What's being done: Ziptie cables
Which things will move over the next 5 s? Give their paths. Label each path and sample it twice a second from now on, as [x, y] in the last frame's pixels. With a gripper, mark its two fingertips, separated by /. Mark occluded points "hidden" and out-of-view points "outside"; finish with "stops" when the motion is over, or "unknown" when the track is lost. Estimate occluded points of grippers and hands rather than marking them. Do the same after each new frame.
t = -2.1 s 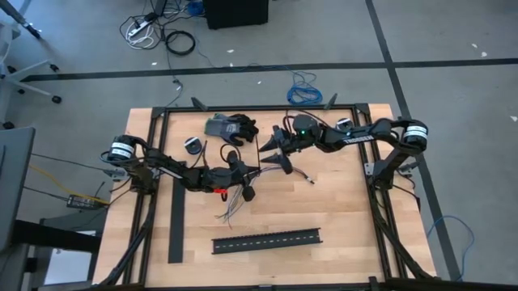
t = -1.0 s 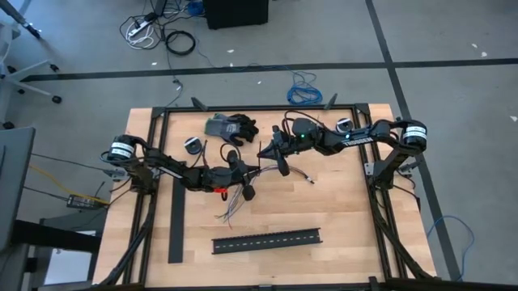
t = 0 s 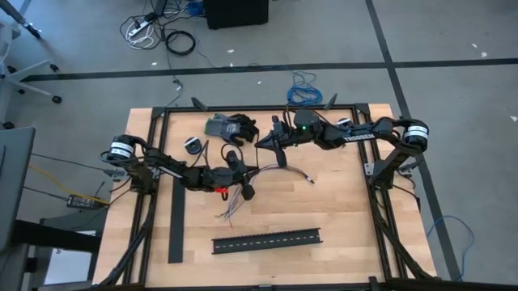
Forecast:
black zip tie: [257, 150] [258, 148] [259, 146] [259, 147] [259, 147] [260, 145] [254, 141] [249, 137] stops
robot's left gripper: [259, 170]/[260, 171] [258, 170]/[259, 172] [257, 173]/[258, 174] [257, 175]/[258, 176] [256, 175]/[257, 177] [257, 174]/[258, 174] [256, 171]/[256, 171] [251, 169]/[251, 169] stops
robot's right gripper: [255, 143]/[255, 143] [257, 137]/[257, 137] [259, 133]/[259, 133] [259, 134]/[259, 134] [259, 133]/[259, 133] [259, 135]/[259, 134] [269, 154]/[268, 145] [278, 173]/[278, 163] [285, 173]/[289, 162] [293, 189]/[298, 178] [293, 191]/[297, 183]

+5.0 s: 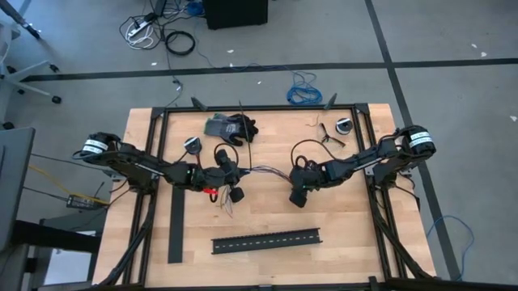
multicolored cable bundle: [253, 176] [250, 185] [249, 207] [248, 228] [250, 241] [256, 240] [256, 241] [257, 241] [258, 243] stops
black zip tie: [248, 137] [251, 150] [248, 172] [245, 193] [245, 206] [249, 208] [250, 210] stops
robot's left gripper: [249, 171]/[249, 171] [248, 183]/[248, 183] [236, 205]/[236, 205] [227, 231]/[227, 231] [234, 249]/[234, 249] [242, 246]/[242, 246] [242, 247]/[242, 247] [242, 246]/[242, 248] stops
robot's right gripper: [293, 191]/[297, 183] [292, 195]/[293, 195] [294, 218]/[294, 218] [290, 237]/[290, 237] [298, 241]/[298, 241] [306, 237]/[306, 237] [308, 239]/[308, 239] [310, 241]/[310, 241] [311, 241]/[311, 241] [312, 246]/[313, 242] [312, 246]/[312, 238]

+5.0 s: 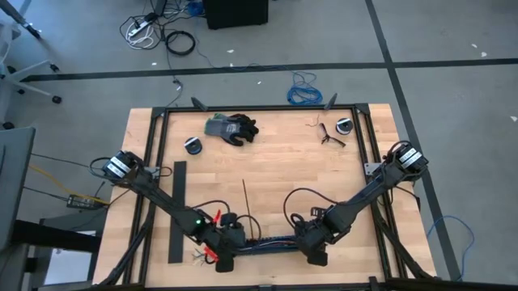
multicolored cable bundle: [260, 245] [260, 246] [260, 246] [260, 246] [260, 246] [260, 236] [261, 222] [261, 209] stops
black zip tie: [248, 213] [248, 216] [247, 216] [248, 216] [248, 215] [252, 207] [251, 190] [249, 180] stops
black slotted cable duct: [267, 245] [267, 245] [267, 245] [267, 245] [268, 245] [269, 235] [270, 220] [269, 207] stops
robot's left gripper: [242, 243]/[241, 252] [237, 235]/[237, 244] [240, 236]/[240, 245] [238, 235]/[238, 243] [237, 236]/[236, 245] [241, 230]/[241, 230] [241, 215]/[241, 215] [240, 200]/[240, 200] stops
robot's right gripper: [311, 246]/[312, 238] [302, 245]/[302, 237] [272, 243]/[271, 237] [253, 235]/[253, 230] [247, 236]/[248, 231] [248, 236]/[248, 231] [245, 212]/[246, 207] [246, 203]/[247, 198] [248, 199]/[249, 199] [249, 201]/[249, 201] [248, 204]/[248, 199]

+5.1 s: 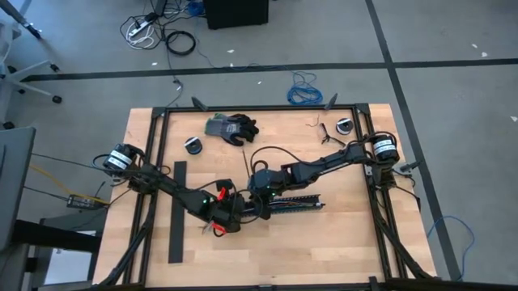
black zip tie: [250, 179] [249, 181] [252, 180] [248, 180] [240, 183] [234, 189] [236, 188] [239, 186] [242, 185] [246, 183] [250, 182]

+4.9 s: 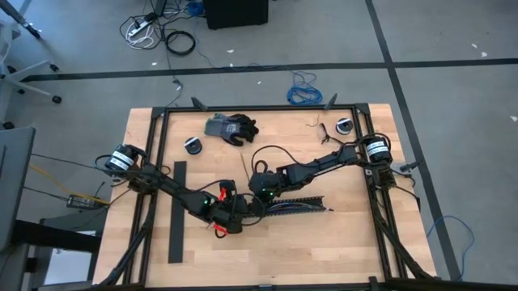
robot's left gripper: [244, 203]/[244, 203] [244, 203]/[244, 203] [244, 203]/[244, 203] [244, 203]/[244, 204] [243, 201]/[244, 210] [238, 195]/[239, 206] [201, 193]/[207, 202] [188, 200]/[196, 207] [194, 201]/[202, 209] [172, 192]/[183, 196] [173, 193]/[183, 196]
robot's right gripper: [255, 202]/[256, 199] [253, 199]/[257, 189] [248, 197]/[251, 188] [255, 191]/[257, 180] [266, 192]/[267, 183] [279, 188]/[280, 178] [301, 188]/[301, 177] [303, 189]/[305, 180] [311, 192]/[312, 183] [310, 196]/[311, 187] [312, 201]/[313, 190]

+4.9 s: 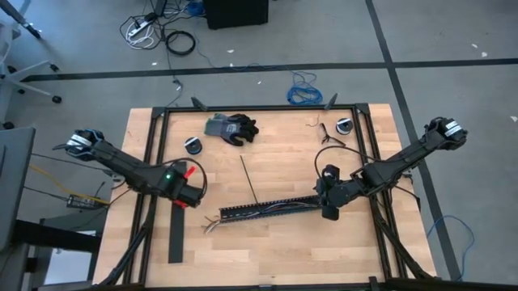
flat black duct cover: [177, 212] [177, 212] [177, 212] [178, 212] [182, 215] [186, 215] [190, 217] stops
robot's left gripper: [174, 194]/[185, 196] [172, 193]/[184, 196] [172, 194]/[186, 196] [174, 197]/[187, 198] [179, 198]/[189, 199] [182, 198]/[193, 199] [191, 197]/[200, 199] [192, 194]/[203, 198] [193, 194]/[206, 199] [194, 196]/[206, 200] [197, 197]/[205, 201]

